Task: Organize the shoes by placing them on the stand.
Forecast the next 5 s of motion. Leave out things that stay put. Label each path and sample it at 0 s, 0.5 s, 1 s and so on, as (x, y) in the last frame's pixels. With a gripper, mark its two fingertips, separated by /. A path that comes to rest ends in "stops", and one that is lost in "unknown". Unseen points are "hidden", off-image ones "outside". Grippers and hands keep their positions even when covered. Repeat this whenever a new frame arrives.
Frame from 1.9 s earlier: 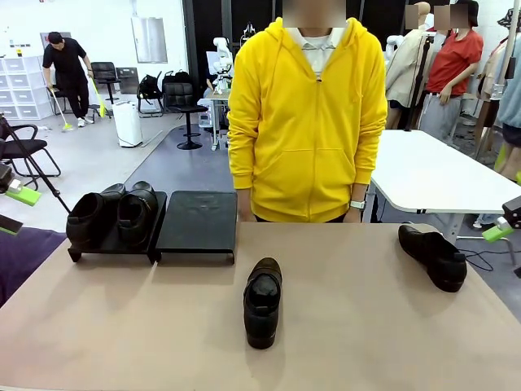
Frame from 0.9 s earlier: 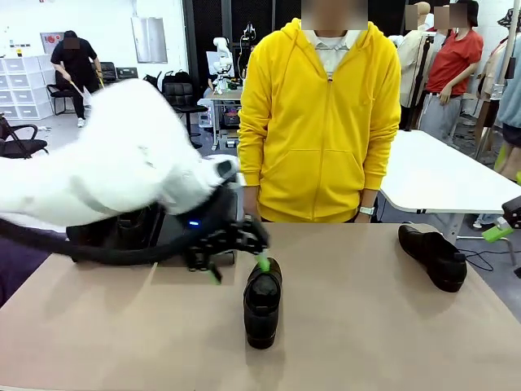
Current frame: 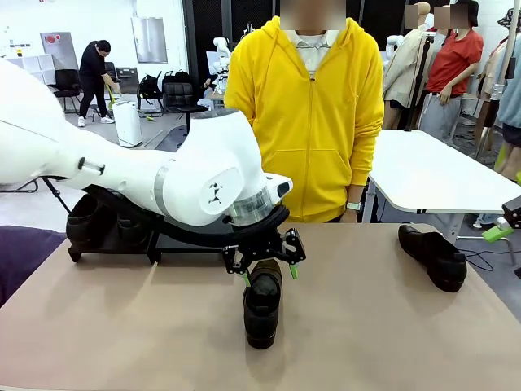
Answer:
black leather shoe: (263, 302) (263, 302) (263, 302) (263, 302) (264, 303) (235, 283) (149, 263) (168, 264) (170, 247) (172, 230) (174, 212)
robot's left gripper: (294, 272)/(252, 279) (300, 287)/(260, 292) (301, 302)/(265, 305) (290, 306)/(273, 307) (282, 307)/(280, 308) (264, 283)/(262, 283) (156, 266)/(154, 267) (188, 269)/(186, 269) (183, 238)/(181, 238) (185, 196)/(184, 196) (186, 207)/(185, 207)

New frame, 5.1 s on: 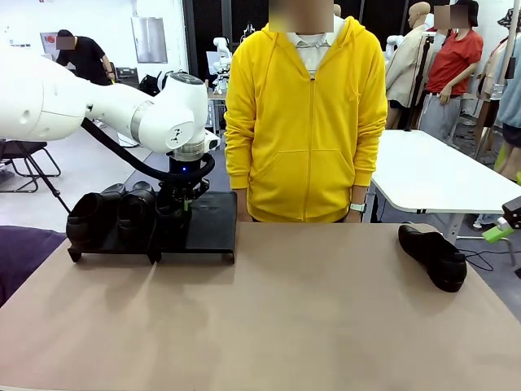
robot's left gripper: (185, 207)/(184, 207) (185, 214)/(184, 214) (192, 215)/(175, 213) (205, 201)/(172, 199) (211, 209)/(167, 216) (157, 263)/(113, 291) (150, 265)/(110, 292) stops
robot's right gripper: (519, 276)/(488, 240) (519, 276)/(488, 240) (519, 276)/(488, 240) (519, 276)/(488, 240) (519, 276)/(488, 240) (519, 276)/(488, 240) (519, 276)/(488, 240) (519, 276)/(488, 240) (519, 275)/(487, 240) (467, 236)/(430, 223) (449, 236)/(416, 231)

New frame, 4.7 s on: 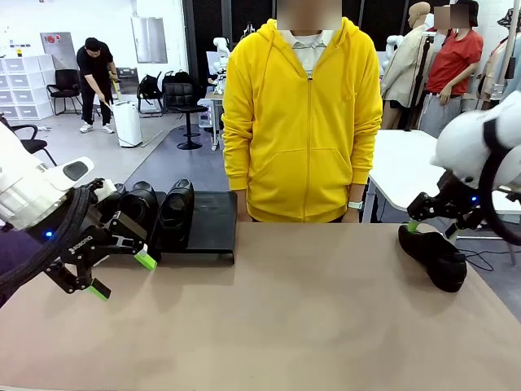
black leather shoe: (434, 257) (434, 257) (434, 257) (434, 257) (434, 257) (433, 257) (434, 255) (444, 249) (452, 249) (437, 262) (379, 278)
robot's right gripper: (449, 236)/(415, 228) (449, 236)/(415, 231) (439, 235)/(408, 234) (437, 239)/(406, 238) (438, 244)/(407, 243) (431, 250)/(414, 249) (424, 251)/(423, 251) (434, 231)/(433, 231) (451, 251)/(449, 250) (450, 256)/(448, 256) (351, 273)/(349, 273)

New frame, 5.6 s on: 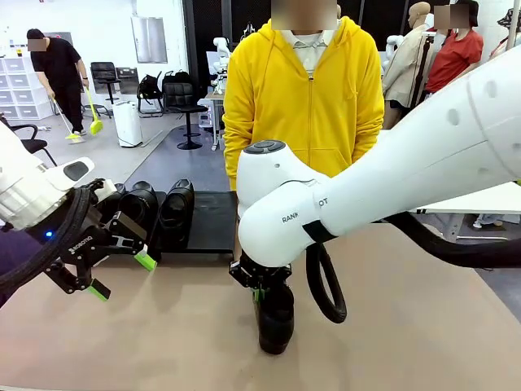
robot's left gripper: (150, 268)/(109, 295) (150, 268)/(109, 295) (150, 268)/(109, 295) (150, 268)/(109, 295) (150, 268)/(109, 295) (150, 268)/(109, 295) (152, 267)/(110, 294) (262, 279)/(220, 296) (265, 274)/(229, 282) (279, 280)/(241, 286) (272, 288)/(232, 291)
robot's right gripper: (262, 297)/(261, 297) (258, 296)/(250, 295) (278, 266)/(250, 262) (410, 250)/(368, 239) (508, 282)/(470, 255) (502, 281)/(462, 255) stops

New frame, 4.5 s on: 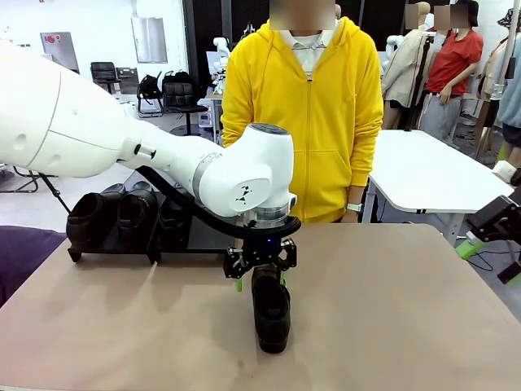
black leather shoe: (271, 305) (271, 305) (271, 305) (271, 305) (273, 301) (272, 274) (253, 233) (204, 228) (217, 228) (207, 197) (208, 197)
robot's left gripper: (279, 280)/(241, 286) (272, 288)/(232, 291) (267, 305)/(228, 308) (266, 304)/(242, 307) (258, 304)/(254, 304) (261, 277)/(260, 277) (238, 234)/(236, 234) (185, 234)/(183, 234) (200, 233)/(198, 233) (191, 196)/(189, 196) (196, 201)/(194, 201)

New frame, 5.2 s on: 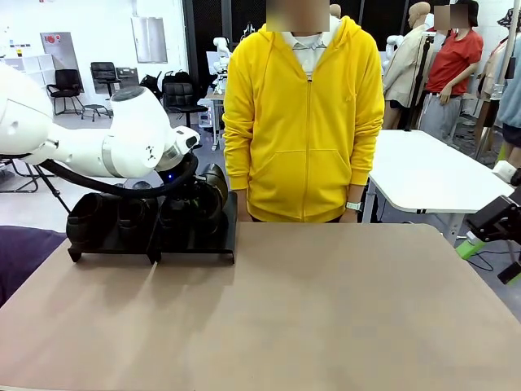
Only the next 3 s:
black leather shoe: (210, 200) (211, 207) (212, 211) stops
robot's left gripper: (196, 204)/(195, 204) (197, 208)/(196, 208) (207, 205)/(192, 207) (219, 189)/(188, 192) (195, 179)/(163, 190) (47, 214)/(30, 240) (39, 232)/(22, 257)

